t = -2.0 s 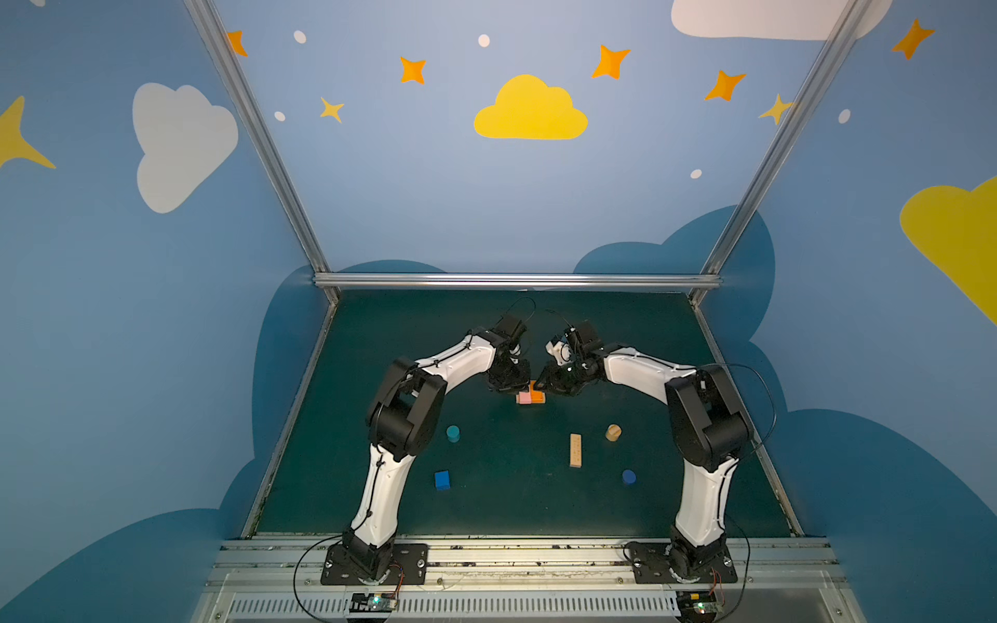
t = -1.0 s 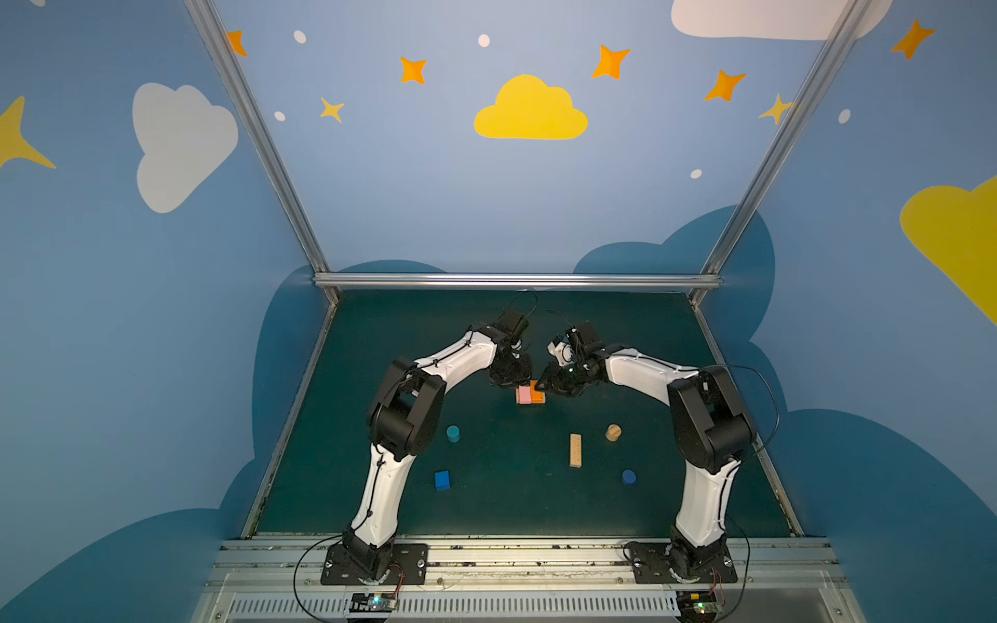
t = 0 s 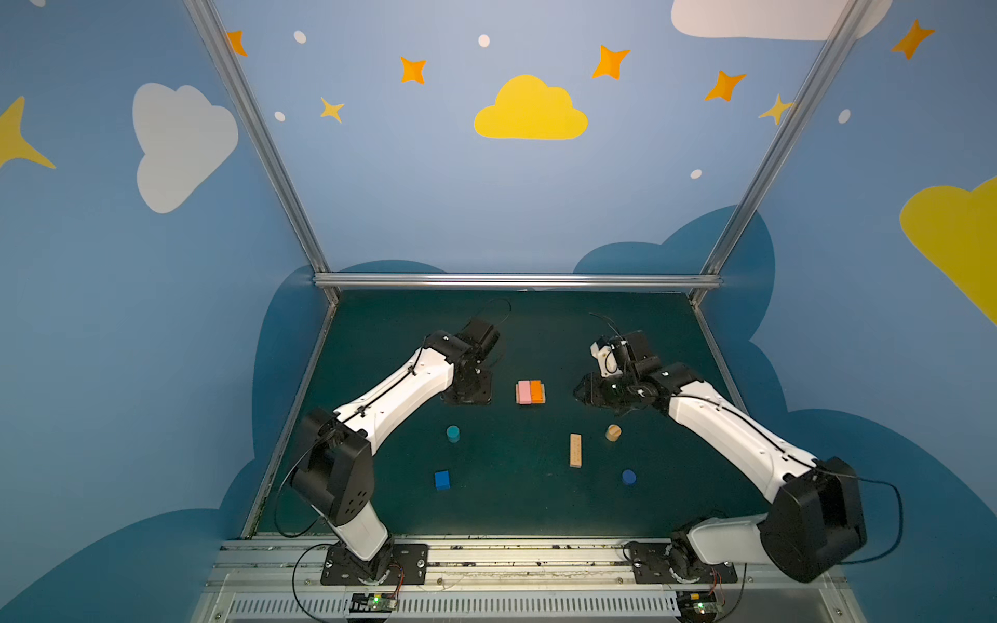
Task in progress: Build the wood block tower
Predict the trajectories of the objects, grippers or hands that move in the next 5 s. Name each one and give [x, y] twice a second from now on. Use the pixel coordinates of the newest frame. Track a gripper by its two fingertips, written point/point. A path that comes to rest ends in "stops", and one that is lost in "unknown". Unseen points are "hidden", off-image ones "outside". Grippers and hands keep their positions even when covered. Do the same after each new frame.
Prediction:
teal cylinder: [453, 435] [453, 435] [453, 435] [453, 435] [455, 435] [455, 435] [456, 435] [458, 435] [460, 430] [473, 408] [494, 389]
left gripper: [467, 403]/[489, 402] [456, 416]/[479, 414] [445, 427]/[470, 427] [443, 432]/[466, 432] [445, 433]/[464, 433] [448, 433]/[464, 433] [449, 433]/[464, 433] [450, 433]/[466, 433] [453, 428]/[468, 428] [465, 406]/[480, 406] [486, 387]/[501, 387]
right gripper: [575, 392]/[586, 403] [586, 404]/[596, 415] [592, 411]/[603, 422] stops

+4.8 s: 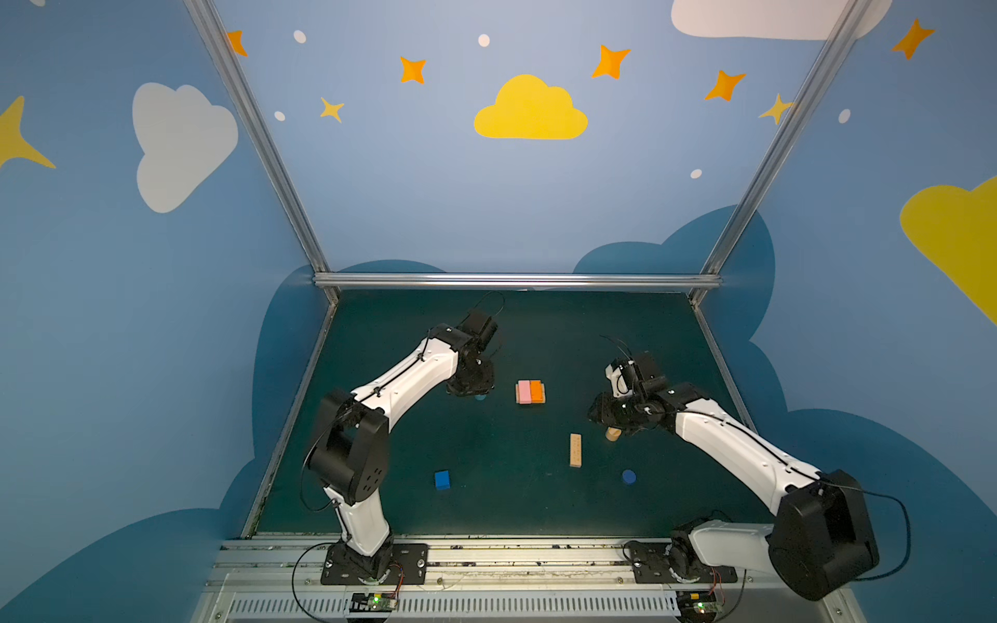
teal cylinder: [480, 394] [514, 382] [523, 385] stops
left gripper: [472, 392]/[488, 392] [506, 378]/[522, 378] [516, 382]/[531, 382] [517, 383]/[533, 383] [518, 381]/[534, 381] [517, 383]/[533, 383] [517, 383]/[533, 383] [517, 383]/[534, 383] [516, 380]/[537, 380] [514, 372]/[537, 371] [503, 359]/[522, 357]
right gripper: [589, 414]/[601, 425] [595, 411]/[608, 422] [600, 413]/[613, 424] [602, 413]/[615, 425] [603, 414]/[616, 425] [603, 414]/[617, 425] [603, 414]/[617, 425] [603, 414]/[617, 425] [603, 415]/[617, 426] stops

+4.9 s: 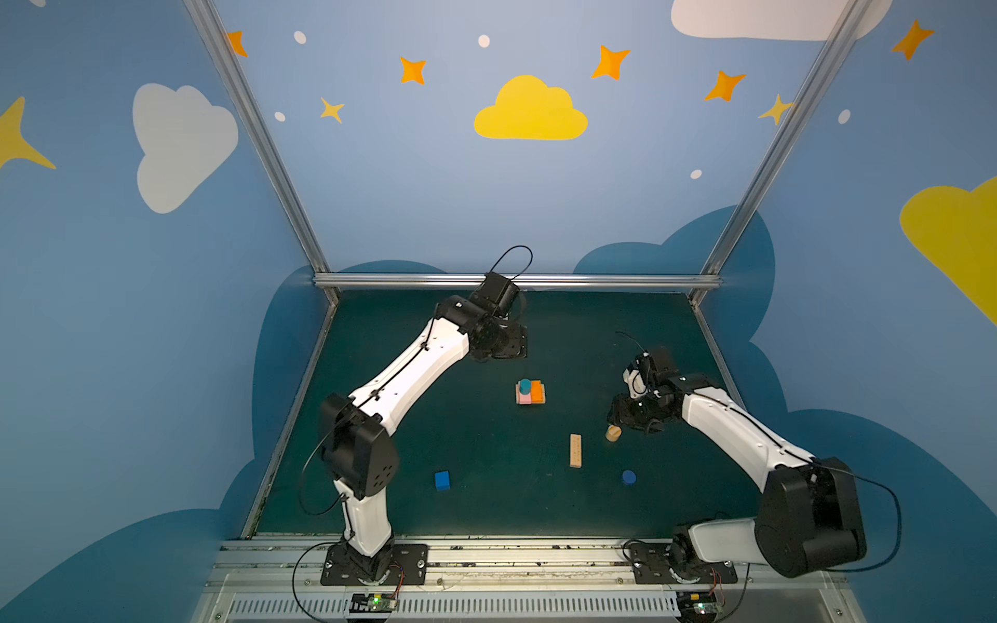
natural wood cylinder: [614, 433] [614, 433] [614, 433] [611, 429] [597, 408] [566, 392] [549, 385] [542, 385] stops
left gripper: [505, 357]/[525, 355] [494, 367]/[511, 363] [484, 378]/[497, 372] [475, 386]/[486, 379] stops
right gripper: [608, 421]/[625, 428] [607, 424]/[624, 429] [606, 427]/[622, 431] [603, 426]/[619, 427] [589, 405]/[605, 406] [559, 389]/[574, 389] [541, 382]/[557, 380] [534, 382]/[550, 380] stops

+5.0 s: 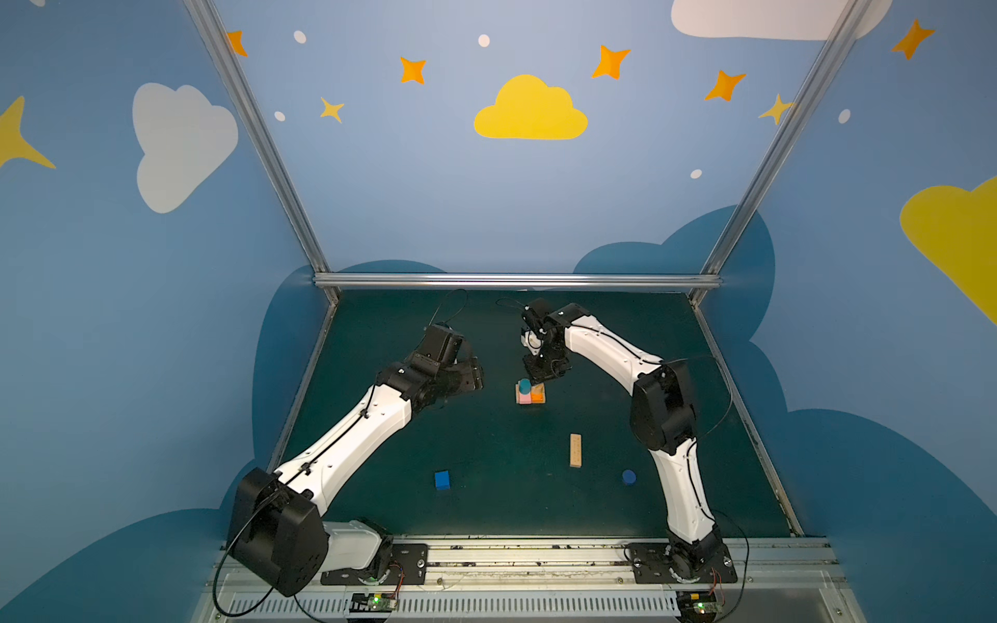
left gripper: [472, 391]/[483, 383] [472, 391]/[483, 383] [474, 391]/[485, 383] [480, 398]/[492, 391] [489, 399]/[502, 392] [495, 399]/[508, 391] stops
right gripper: [531, 382]/[545, 380] [531, 380]/[548, 379] [541, 378]/[559, 377] [550, 391]/[565, 396] [550, 388]/[561, 394] stops

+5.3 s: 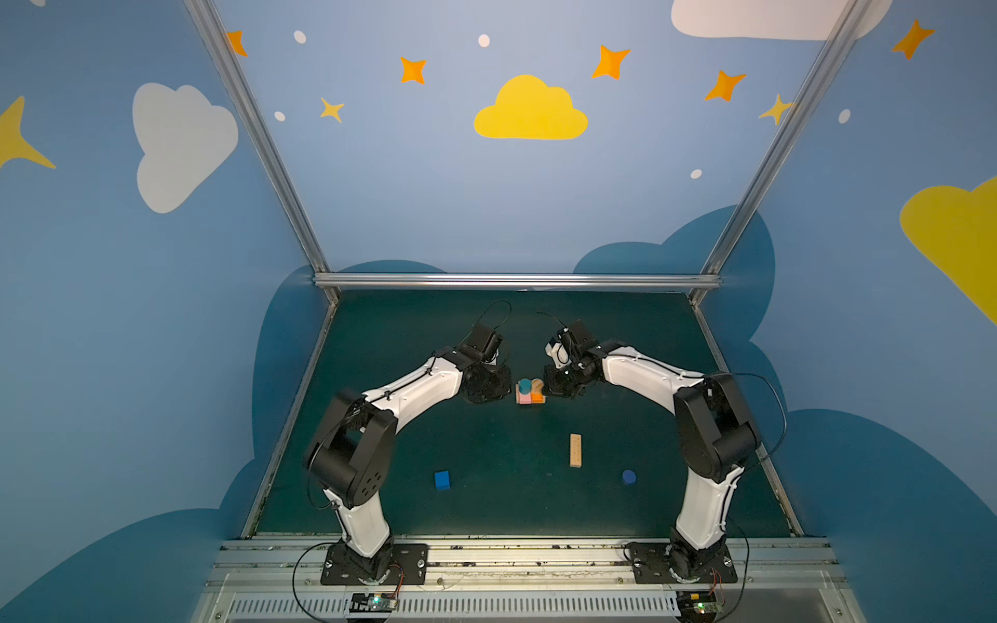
left gripper: [498, 399]/[511, 391] [498, 399]/[511, 391] [498, 399]/[511, 391] [498, 399]/[511, 391] [497, 399]/[510, 391] [522, 410]/[541, 407] [556, 439]/[578, 442] [563, 446]/[587, 451] stops
right gripper: [544, 388]/[555, 394] [544, 388]/[555, 394] [544, 388]/[555, 394] [544, 388]/[555, 394] [551, 394]/[562, 401] [587, 398]/[594, 411] [618, 409]/[624, 428] [628, 412]/[635, 435] [632, 412]/[638, 437] stops

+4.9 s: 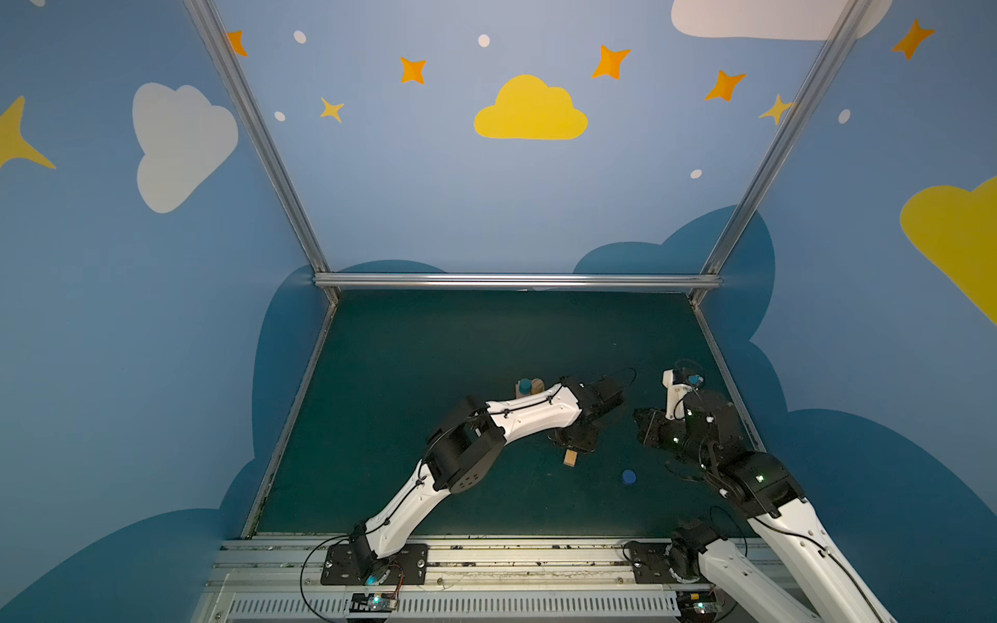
natural wood plank: [572, 450] [571, 449] [570, 449] [567, 439] [549, 405] [537, 378] [530, 375] [528, 371] [530, 370] [531, 375] [531, 380]
left gripper: [565, 445]/[581, 450] [565, 445]/[580, 449] [564, 445]/[580, 449] [561, 436]/[577, 440] [542, 403]/[556, 410] [532, 373]/[541, 384] [527, 367]/[532, 380] [526, 364]/[528, 377] [529, 364]/[530, 376] [530, 368]/[531, 381] [531, 372]/[531, 385]
right gripper: [634, 414]/[640, 441] [636, 415]/[642, 442] [637, 416]/[643, 442] [637, 416]/[643, 442] [634, 415]/[641, 440] [629, 411]/[635, 434] [623, 406]/[630, 427] [618, 402]/[624, 421] stops

